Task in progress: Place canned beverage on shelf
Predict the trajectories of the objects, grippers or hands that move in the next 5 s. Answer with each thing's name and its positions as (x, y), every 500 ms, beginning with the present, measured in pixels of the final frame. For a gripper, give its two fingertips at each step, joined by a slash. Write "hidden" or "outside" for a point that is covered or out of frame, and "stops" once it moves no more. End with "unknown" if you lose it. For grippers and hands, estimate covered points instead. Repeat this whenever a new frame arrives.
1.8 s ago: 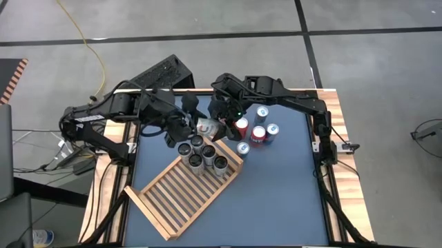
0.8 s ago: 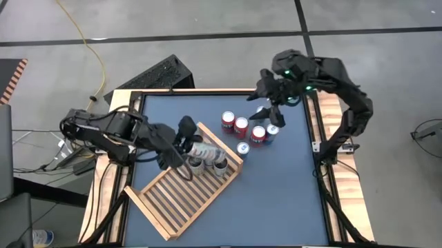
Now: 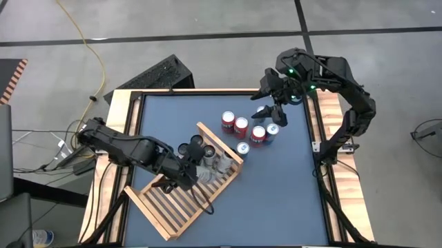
robot's left gripper: (200, 165)/(190, 176) (198, 169)/(188, 179) (204, 171)/(194, 180) (206, 171)/(196, 180) (207, 172)/(198, 180) (209, 173)/(198, 182) (209, 173)/(198, 182) (210, 172)/(199, 182) (211, 168)/(200, 179) (209, 163)/(199, 176) (196, 138)/(192, 158)
robot's right gripper: (252, 116)/(251, 101) (251, 118)/(250, 103) (253, 120)/(252, 106) (253, 125)/(251, 110) (253, 125)/(251, 110) (253, 125)/(252, 110) (253, 125)/(252, 110) (253, 125)/(251, 110) (253, 125)/(251, 110) (253, 125)/(251, 110) (239, 150)/(234, 134)

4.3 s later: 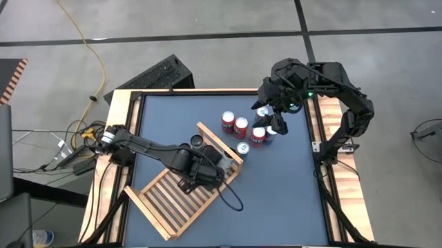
robot's left gripper: (212, 165)/(201, 178) (203, 153)/(195, 169) (176, 123)/(174, 145) (168, 117)/(167, 139) stops
robot's right gripper: (253, 125)/(251, 110) (249, 137)/(245, 121) (215, 170)/(211, 155) (205, 185)/(201, 170) (203, 185)/(199, 171) (202, 187)/(198, 173) (205, 184)/(202, 170) (207, 181)/(205, 172) (210, 181)/(208, 171) stops

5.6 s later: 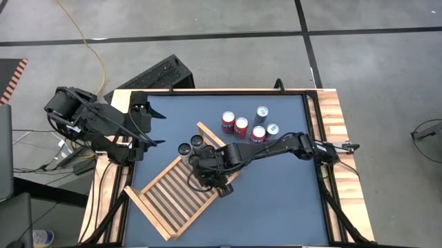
robot's right gripper: (211, 182)/(207, 173) (211, 182)/(207, 173) (210, 181)/(206, 172) (211, 181)/(207, 172) (212, 181)/(207, 173) (213, 182)/(208, 173) (216, 182)/(209, 170) (218, 179)/(212, 166) (230, 163)/(226, 149) (231, 167)/(227, 153) (231, 168)/(227, 154)

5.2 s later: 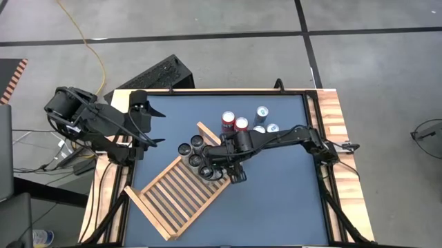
robot's left gripper: (166, 117)/(166, 139) (166, 117)/(166, 139) (166, 115)/(166, 136) (165, 111)/(167, 132) (165, 109)/(167, 130) stops
robot's right gripper: (231, 168)/(227, 154) (230, 170)/(227, 155) (240, 148)/(239, 134) (239, 144)/(239, 140) (234, 141)/(234, 141) (234, 144)/(234, 144) (232, 147)/(232, 147) (231, 147)/(231, 147) (234, 145)/(234, 145) (235, 152)/(235, 152) (233, 153)/(233, 153)

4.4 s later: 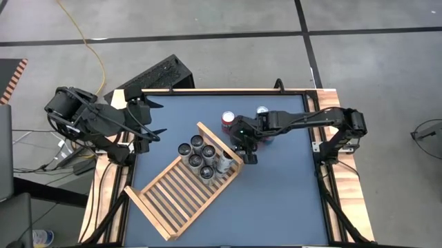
silver beverage can: (225, 162) (224, 162) (223, 163) (223, 163) (223, 163) (222, 164) (221, 167) stops
robot's left gripper: (164, 107)/(168, 128) (164, 107)/(168, 128) (164, 107)/(168, 128) (163, 104)/(168, 125) (163, 104)/(168, 125) (163, 102)/(168, 122) (164, 100)/(170, 121) (167, 102)/(173, 123) (176, 113)/(181, 133) (172, 119)/(177, 140) (171, 120)/(176, 141)
robot's right gripper: (235, 150)/(235, 150) (233, 153)/(233, 153) (233, 154)/(233, 154) (231, 155)/(231, 155) (231, 158)/(231, 158) (230, 158)/(230, 158) (231, 161)/(231, 161) (234, 152)/(234, 152) (250, 131)/(249, 127) (250, 148)/(247, 134) (245, 156)/(242, 142)

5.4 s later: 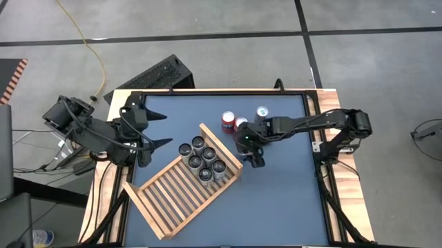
blue and silver can: (242, 150) (242, 149) (224, 131) (202, 124) (174, 158) (171, 166) (176, 167) (180, 167) stops
robot's left gripper: (169, 118)/(174, 139) (167, 117)/(172, 138) (165, 119)/(170, 140) (158, 118)/(162, 140) (157, 119)/(160, 140) (156, 118)/(160, 139) (156, 118)/(160, 139) (160, 134)/(165, 154) (158, 149)/(162, 166) (168, 155)/(171, 170) (178, 158)/(181, 175)
robot's right gripper: (243, 160)/(239, 147) (242, 155)/(240, 147) (236, 129)/(236, 120) (200, 130)/(200, 119) (176, 164)/(173, 154) (174, 174)/(170, 165) (179, 179)/(174, 170) (186, 173)/(182, 164) (184, 168)/(180, 159) stops

